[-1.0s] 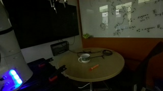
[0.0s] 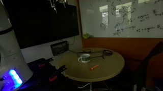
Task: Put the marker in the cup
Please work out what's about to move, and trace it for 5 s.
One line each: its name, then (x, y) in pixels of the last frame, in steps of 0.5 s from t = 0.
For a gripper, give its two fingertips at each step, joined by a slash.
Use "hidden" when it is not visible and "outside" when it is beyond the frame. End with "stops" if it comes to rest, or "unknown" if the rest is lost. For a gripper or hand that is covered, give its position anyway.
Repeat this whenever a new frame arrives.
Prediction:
gripper: (67, 9)/(59, 14) (76, 22)/(69, 24) (84, 39)/(77, 38) (86, 41)/(79, 41) (86, 44)/(79, 43) (90, 56)/(84, 54) (97, 63)/(90, 60) (99, 66)/(93, 63) (99, 67)/(92, 64) (97, 67)/(93, 66) (96, 67)/(95, 66)

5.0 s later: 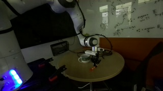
orange marker: (94, 67) (94, 64) (91, 59) (88, 54) (87, 54) (86, 54) (85, 54) (86, 56) stops
gripper: (96, 67)/(95, 66) (96, 63)/(95, 63) (93, 57)/(92, 56) (89, 53)/(88, 53) (86, 51)/(85, 51) (86, 52)/(85, 52) (87, 53)/(85, 53) (89, 52)/(84, 53) (89, 51)/(83, 51) stops

